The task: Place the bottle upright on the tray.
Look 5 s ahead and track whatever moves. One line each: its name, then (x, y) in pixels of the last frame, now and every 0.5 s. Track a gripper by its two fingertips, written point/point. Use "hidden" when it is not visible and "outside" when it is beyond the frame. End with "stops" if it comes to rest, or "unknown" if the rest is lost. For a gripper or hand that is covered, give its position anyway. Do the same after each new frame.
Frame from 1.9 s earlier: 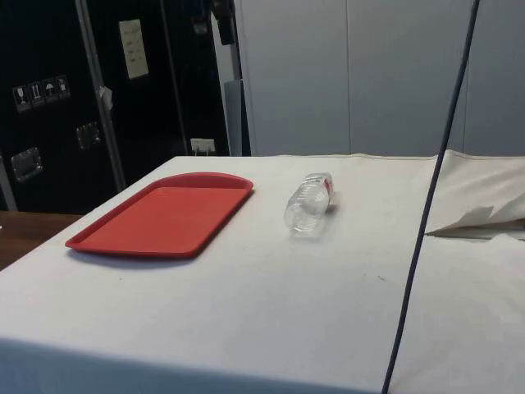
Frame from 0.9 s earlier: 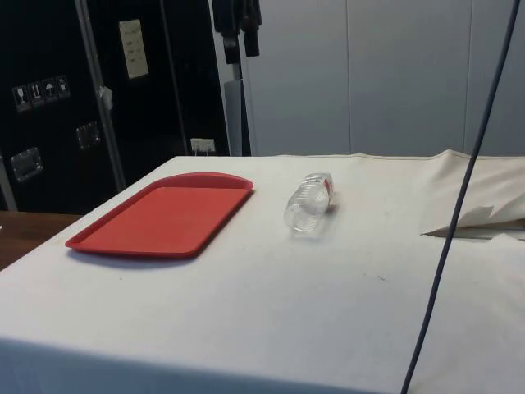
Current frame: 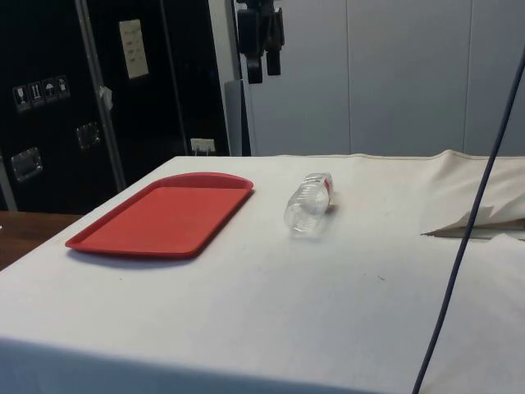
black two-finger gripper: (255, 82)/(274, 74) (262, 93)/(281, 85) (272, 103)/(290, 94) (279, 115)/(297, 104) (286, 124)/(304, 112) (293, 134)/(310, 121) (297, 145)/(315, 130) (298, 154)/(316, 139) (300, 162)/(318, 146) (302, 170)/(319, 153) (303, 174)/(320, 158)

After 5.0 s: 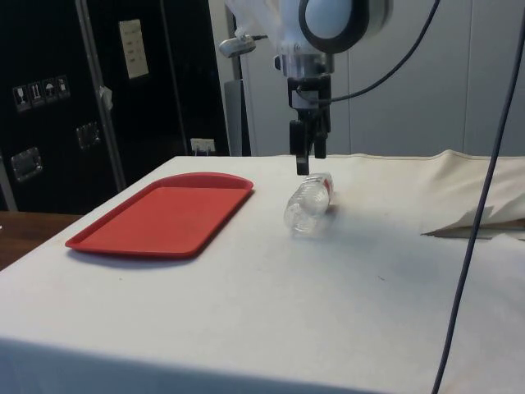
black two-finger gripper: (303, 174)/(320, 158) (302, 175)/(322, 158) (300, 176)/(323, 160) (298, 176)/(325, 161) (296, 176)/(327, 161) (295, 175)/(329, 162) (294, 175)/(331, 162) (293, 175)/(333, 162) (293, 175)/(335, 163) (292, 175)/(337, 164) (292, 175)/(339, 166)

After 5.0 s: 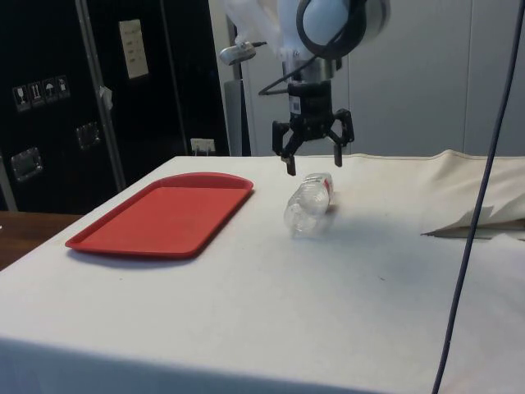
black two-finger gripper: (292, 175)/(339, 166) (291, 174)/(339, 167) (290, 174)/(339, 167) (290, 173)/(339, 168) (287, 172)/(336, 169) (281, 173)/(331, 172) (285, 172)/(333, 173) (288, 171)/(336, 172) (291, 170)/(338, 171) stops

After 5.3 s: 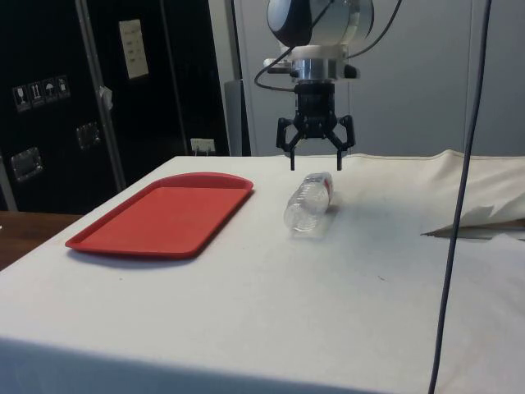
black two-finger gripper: (293, 170)/(340, 170) (294, 171)/(341, 171) (296, 173)/(342, 172) (297, 175)/(343, 175) (298, 178)/(344, 178) (298, 179)/(345, 181) (298, 182)/(345, 184) (297, 186)/(342, 187) (299, 187)/(344, 189) (299, 189)/(344, 192) (299, 191)/(345, 193)

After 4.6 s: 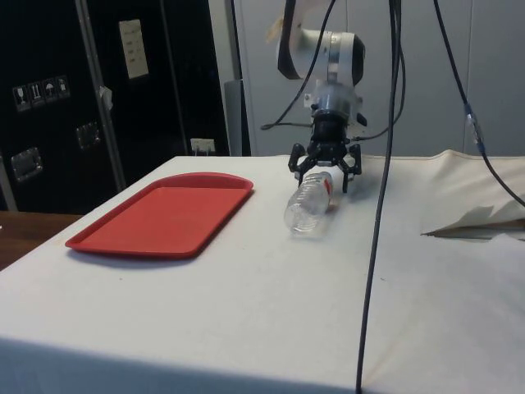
black two-finger gripper: (299, 190)/(345, 192) (299, 191)/(345, 194) (299, 192)/(345, 195) (299, 192)/(344, 195) (299, 193)/(344, 196) (298, 194)/(344, 197) (296, 194)/(342, 198) (294, 195)/(340, 199) (290, 198)/(336, 199) (289, 199)/(336, 199) (294, 195)/(323, 197)

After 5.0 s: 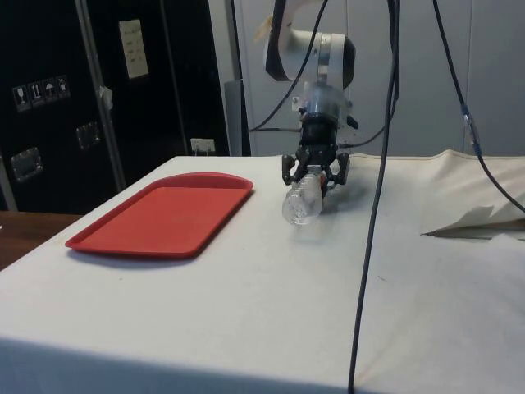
clear plastic bottle: (304, 198) (300, 192) (296, 187) (288, 167) (281, 146) (278, 138) (276, 133) (276, 129) (272, 126) (270, 122) (268, 118)
black two-finger gripper: (294, 195)/(323, 197) (291, 188)/(319, 190) (287, 181)/(316, 184) (280, 162)/(308, 165) (274, 142)/(302, 146) (271, 134)/(299, 137) (269, 128)/(297, 131) (268, 124)/(296, 127) (265, 120)/(293, 122) (262, 115)/(290, 117) (260, 111)/(288, 112)

